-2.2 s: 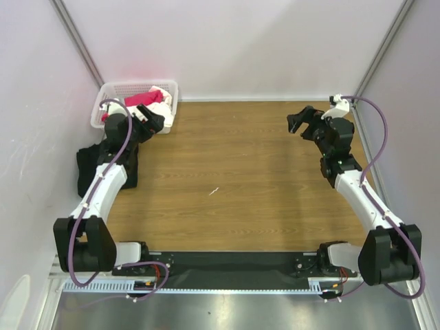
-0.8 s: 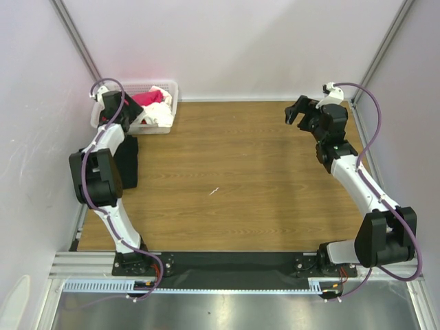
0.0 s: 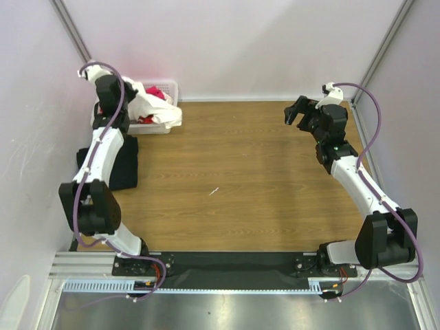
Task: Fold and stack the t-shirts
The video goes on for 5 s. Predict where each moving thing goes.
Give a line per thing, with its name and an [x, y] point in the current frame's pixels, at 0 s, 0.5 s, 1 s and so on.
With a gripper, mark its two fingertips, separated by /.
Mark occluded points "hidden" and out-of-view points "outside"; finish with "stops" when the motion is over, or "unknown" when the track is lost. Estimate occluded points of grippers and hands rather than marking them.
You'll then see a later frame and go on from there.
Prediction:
white Coca-Cola t-shirt: [152, 106] [145, 98] [148, 97] [172, 121] [174, 149] [195, 160] [209, 167] [214, 167] stops
robot's left gripper: [129, 84]/[129, 84] [108, 21]/[108, 21] outside [135, 11]/[135, 11] [130, 40]/[130, 40] [180, 49]/[180, 49] [260, 96]/[260, 96] [248, 91]/[272, 92] [159, 153]/[180, 145] [161, 185]/[177, 173] [170, 185]/[181, 175]
robot's right gripper: [286, 109]/[307, 114] [286, 112]/[307, 116] [285, 115]/[306, 118] [289, 123]/[312, 120] [273, 137]/[295, 129] [278, 137]/[301, 136] [302, 144]/[325, 151] [291, 150]/[312, 157] [231, 153]/[252, 154] [205, 158]/[222, 157] [213, 155]/[229, 155]

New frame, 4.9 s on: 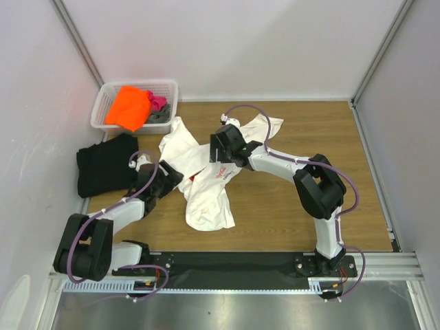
white Coca-Cola t-shirt: [214, 167] [212, 167] [210, 166] [208, 166] [207, 166] [206, 166] [206, 166] [205, 166] [212, 169] [225, 172] [237, 180]
robot's left gripper: [169, 186]/[181, 175] [175, 178]/[175, 178] [170, 166]/[170, 166] [167, 169]/[170, 167] [168, 170]/[168, 170] [164, 163]/[164, 163] [162, 165]/[162, 165] [161, 166]/[161, 166] [161, 166]/[161, 166] [169, 166]/[169, 166] [180, 147]/[180, 147]
robot's right gripper: [212, 156]/[228, 156] [207, 159]/[222, 158] [194, 169]/[208, 166] [192, 169]/[205, 167] [197, 169]/[199, 169] [194, 172]/[203, 170] [182, 174]/[195, 171] [189, 175]/[194, 173] [204, 175]/[204, 175] [259, 186]/[259, 186] [313, 192]/[313, 192]

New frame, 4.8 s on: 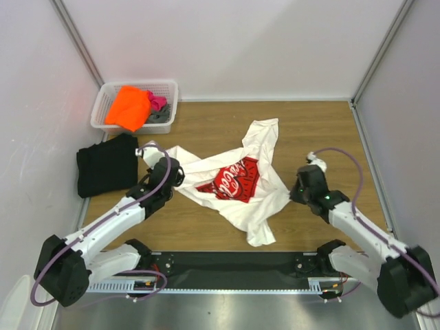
white Coca-Cola t-shirt: [238, 179] [236, 181] [235, 172] [235, 172] [235, 172] [236, 172] [240, 177] [244, 190] [245, 194] stops
robot's left gripper: [175, 167]/[175, 167] [182, 125]/[182, 125] [178, 111]/[178, 111] [177, 125]/[198, 119] [183, 190]/[201, 187] [185, 194]/[192, 193] [187, 204]/[190, 204] [186, 221]/[189, 220] [176, 185]/[197, 179] [164, 151]/[183, 140] [169, 154]/[184, 144]
robot's right gripper: [292, 193]/[292, 193] [317, 190]/[317, 190] [328, 170]/[328, 170] [298, 128]/[317, 134] [278, 144]/[292, 147] [283, 143]/[283, 143] [299, 141]/[299, 141] [312, 157]/[312, 157] [300, 137]/[321, 143] [300, 130]/[320, 140] [304, 129]/[322, 141]

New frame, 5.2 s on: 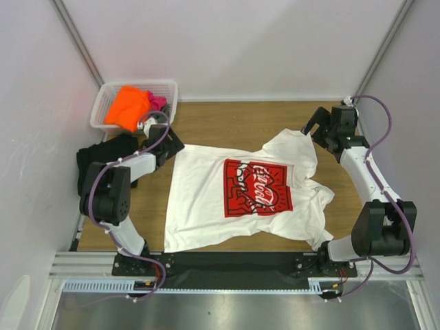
robot's left gripper: [168, 153]/[181, 144] [173, 155]/[184, 147] [175, 150]/[185, 144] [177, 149]/[182, 146] [177, 146]/[182, 142] [180, 141]/[181, 140] [181, 145]/[181, 145] stops
robot's right gripper: [304, 129]/[322, 142] [304, 126]/[323, 139] [303, 130]/[322, 142] [302, 132]/[322, 144] [302, 132]/[321, 144] [301, 133]/[320, 145] [300, 133]/[318, 145] [304, 133]/[321, 141] [300, 132]/[316, 137] [302, 135]/[316, 139] [302, 141]/[314, 143]

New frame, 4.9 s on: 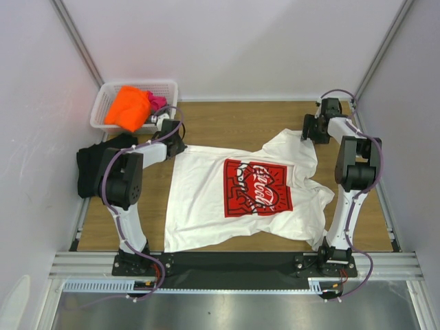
white Coca-Cola t-shirt: [245, 194] [246, 193] [246, 192] [250, 172] [256, 139] [263, 125] [266, 151] [254, 197] [262, 189] [259, 180] [257, 175]
robot's left gripper: [180, 148]/[180, 148] [180, 148]/[180, 148] [181, 145]/[181, 145] [182, 119]/[182, 119] [169, 92]/[169, 92] [143, 91]/[143, 91] [91, 109]/[91, 109] [60, 129]/[60, 129] [149, 119]/[149, 119] [172, 119]/[172, 119] [176, 111]/[176, 111]
robot's right gripper: [302, 140]/[315, 143] [306, 144]/[311, 144] [308, 142]/[308, 142] [316, 99]/[316, 99] [333, 59]/[333, 59] [363, 48]/[363, 48] [436, 74]/[436, 74] outside [373, 84]/[373, 84] [336, 102]/[336, 102] [320, 88]/[320, 88]

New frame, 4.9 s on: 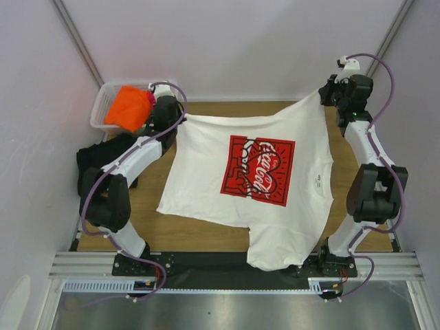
white Coca-Cola t-shirt: [257, 176] [255, 168] [254, 167] [254, 172] [254, 176] [253, 180] [252, 183] stops
robot's left gripper: [176, 110]/[176, 110] [177, 107]/[177, 107] [178, 104]/[178, 104] [180, 113]/[180, 113] [177, 120]/[177, 120] [174, 130]/[174, 130] [174, 136]/[174, 136] [173, 139]/[173, 139] [173, 141]/[173, 141] [172, 142]/[172, 142] [172, 146]/[172, 146]
robot's right gripper: [321, 90]/[321, 90] [312, 87]/[312, 87] [309, 88]/[309, 88] [310, 103]/[310, 103] [313, 115]/[313, 115] [313, 132]/[313, 132] [314, 143]/[314, 143] [311, 155]/[311, 155] [309, 161]/[309, 161] [310, 161]/[310, 161] [313, 161]/[313, 161]

